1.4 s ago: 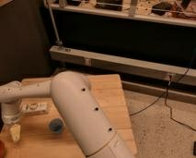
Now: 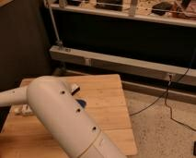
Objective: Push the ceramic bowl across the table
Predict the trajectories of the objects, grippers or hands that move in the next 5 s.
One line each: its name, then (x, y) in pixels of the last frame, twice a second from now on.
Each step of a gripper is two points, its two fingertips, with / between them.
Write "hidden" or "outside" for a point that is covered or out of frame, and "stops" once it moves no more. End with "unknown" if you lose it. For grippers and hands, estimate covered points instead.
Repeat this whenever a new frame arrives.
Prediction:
robot's right gripper: outside outside (6, 145)/outside (7, 153)/outside (3, 156)/outside outside outside outside stops

